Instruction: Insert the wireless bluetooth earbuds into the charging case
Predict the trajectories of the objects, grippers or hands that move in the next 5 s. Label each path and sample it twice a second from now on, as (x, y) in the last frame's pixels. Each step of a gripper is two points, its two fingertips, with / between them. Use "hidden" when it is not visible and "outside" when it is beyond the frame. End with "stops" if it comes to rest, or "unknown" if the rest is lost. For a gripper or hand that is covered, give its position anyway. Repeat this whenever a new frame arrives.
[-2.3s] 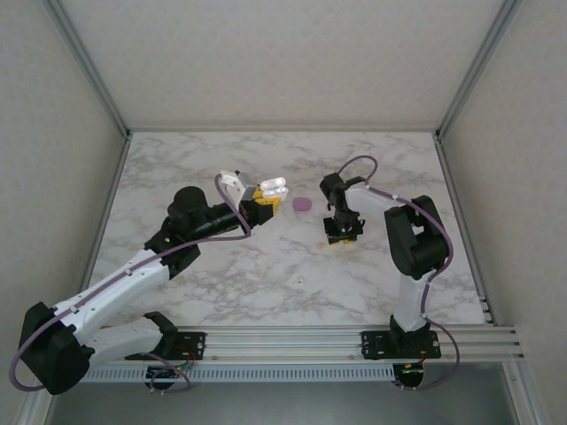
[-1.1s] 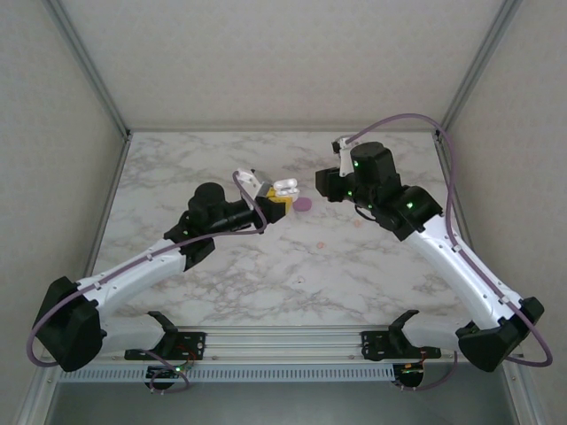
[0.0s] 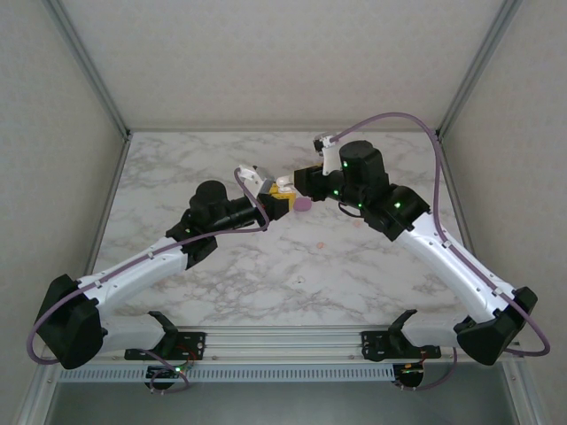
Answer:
white charging case: (289, 185) (289, 184) (288, 182) (288, 181) (287, 181) (287, 181) (287, 180) (286, 180) (283, 181) (269, 185) (258, 192)
white earbud: hidden hidden hidden hidden hidden hidden (293, 181) (292, 181) (289, 182) (276, 186) (265, 193)
robot's left gripper: (290, 189)/(294, 194) (290, 187)/(294, 192) (289, 185)/(293, 190) (289, 186)/(293, 190) (289, 185)/(293, 190) (289, 184)/(293, 189) (288, 184)/(292, 189) (287, 184)/(292, 189) (284, 184)/(288, 189) (267, 190)/(272, 195) (258, 198)/(263, 203)
robot's right gripper: (293, 173)/(301, 171) (290, 175)/(298, 172) (288, 181)/(296, 177) (286, 183)/(296, 177) (284, 184)/(299, 177) (286, 178)/(304, 173) (300, 173)/(307, 171) (296, 179)/(304, 177) (299, 180)/(309, 178) (322, 208)/(336, 211) (299, 272)/(314, 278)

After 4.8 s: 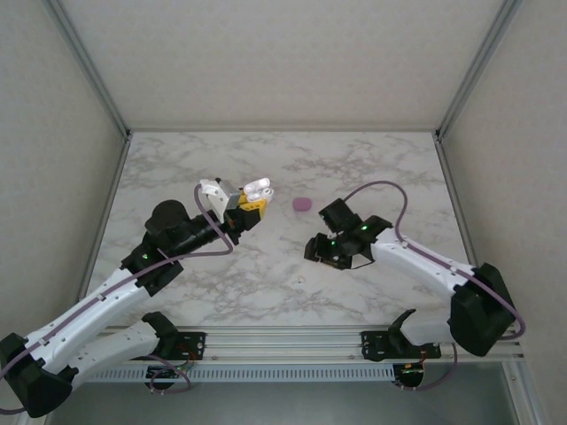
white charging case: (259, 190) (257, 194) (255, 197) (252, 200) (252, 199) (252, 199) stops
white earbud: (266, 192) (264, 195) (262, 199) (260, 202) (260, 201) (259, 201) stops
white earbud: (300, 280) hidden hidden hidden (291, 271) stops
robot's left gripper: (259, 194)/(263, 200) (257, 201)/(262, 207) (253, 203)/(257, 208) (252, 203)/(257, 208) (252, 202)/(257, 208) stops
robot's right gripper: (307, 257)/(321, 262) (296, 279)/(310, 285) (292, 281)/(304, 287) (286, 275)/(296, 279) (284, 267)/(297, 271) (287, 267)/(301, 270) (285, 268)/(298, 270) stops

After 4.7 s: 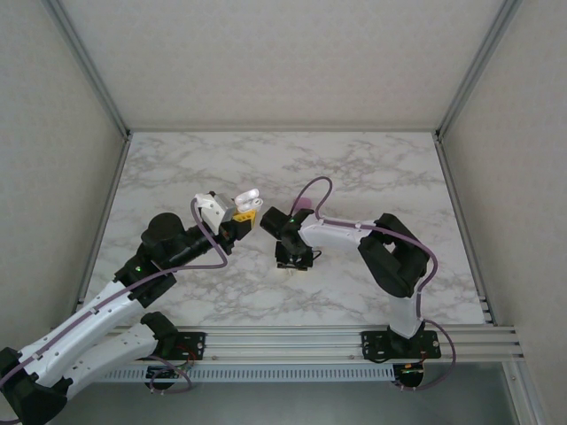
white charging case: (248, 201) (248, 201) (253, 200) (272, 197) (292, 195) hidden hidden (295, 189) stops
white earbud: (255, 203) (255, 203) (260, 201) (278, 198) (299, 196) hidden hidden hidden hidden hidden (301, 194)
white earbud: (290, 271) (290, 271) hidden hidden hidden hidden hidden hidden hidden hidden (291, 197)
robot's left gripper: (248, 204)/(253, 210) (248, 204)/(253, 210) (251, 204)/(256, 209) (272, 198)/(276, 203) (296, 197)/(300, 202) stops
robot's right gripper: (284, 267)/(294, 269) (287, 268)/(294, 269) (290, 244)/(298, 245) (317, 190)/(324, 191) (300, 181)/(307, 182) (290, 185)/(297, 185) (285, 186)/(292, 185) (285, 189)/(292, 188) (286, 191)/(294, 189) (284, 192)/(296, 189) (301, 187)/(314, 185)

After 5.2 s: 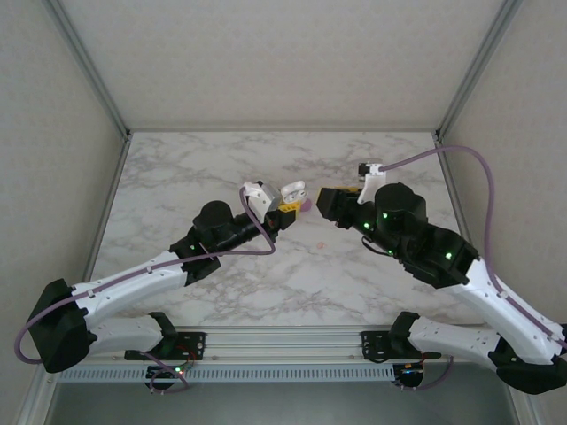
white charging case: (295, 193) (297, 195) (300, 198) (302, 199) (303, 198) (305, 196) (305, 199) (291, 202) hidden (276, 212) (276, 212)
white earbud: (291, 197) (294, 200) (297, 202) (299, 203) (301, 202) (303, 201) hidden hidden hidden hidden hidden
robot's left gripper: (294, 196)/(299, 201) (294, 201)/(298, 206) (297, 204)/(301, 209) (299, 199)/(304, 205) (301, 202)/(305, 208) (303, 199)/(307, 205) (303, 201)/(307, 207) (294, 200)/(298, 205) (277, 218)/(281, 218) (281, 215)/(286, 214) (279, 213)/(285, 211)
robot's right gripper: (318, 189)/(332, 189) (343, 194)/(360, 196) (341, 163)/(356, 169) (325, 147)/(339, 153) (319, 154)/(334, 160) (301, 173)/(314, 178) (303, 188)/(315, 192) (328, 192)/(345, 195) (339, 208)/(356, 215) (341, 217)/(358, 225) (342, 219)/(358, 228)

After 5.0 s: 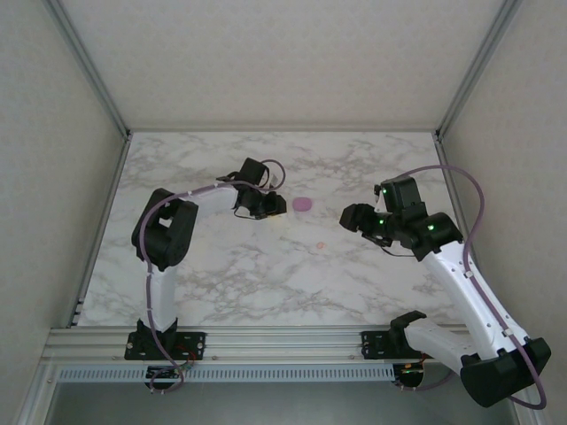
robot's left gripper: (279, 213)/(285, 212) (261, 214)/(277, 212) (181, 221)/(213, 210) (144, 274)/(166, 248) (148, 285)/(165, 262) (155, 282)/(164, 270) (162, 275)/(171, 266) (200, 256)/(211, 251) (261, 260)/(272, 263) (263, 258)/(281, 271) (245, 229)/(265, 231)
robot's right gripper: (342, 219)/(358, 228) (341, 218)/(358, 227) (329, 216)/(349, 224) (322, 217)/(341, 223) (321, 215)/(340, 221) (322, 217)/(342, 223) (322, 216)/(342, 223) (325, 216)/(346, 223) (345, 216)/(366, 226) (355, 222)/(375, 234) (335, 225)/(351, 236)

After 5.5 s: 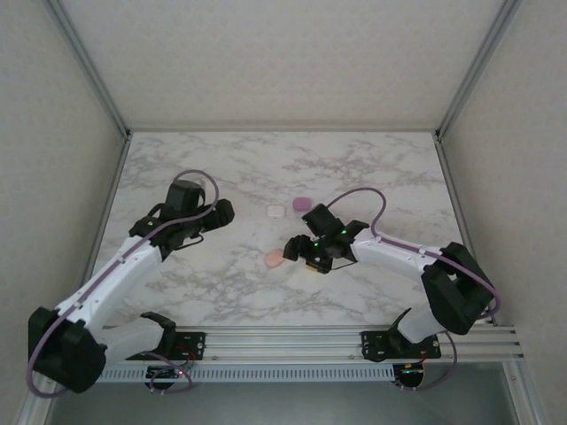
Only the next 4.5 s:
round pink charging case: (275, 259) (271, 259) (268, 259) hidden hidden hidden (266, 249) (280, 225) (287, 218) (289, 217)
robot's left gripper: (203, 217)/(226, 209) (167, 226)/(197, 215) (157, 230)/(189, 218) (154, 231)/(186, 218) (153, 231)/(185, 218) (155, 231)/(188, 218) (180, 222)/(209, 211) (255, 204)/(271, 203) (277, 214)/(289, 215) (284, 214)/(288, 215)
robot's right gripper: (286, 257)/(305, 266) (264, 251)/(284, 260) (252, 247)/(270, 252) (250, 266)/(270, 259) (248, 268)/(264, 257) (253, 271)/(264, 260) (264, 261)/(271, 250) (283, 229)/(290, 216) stops

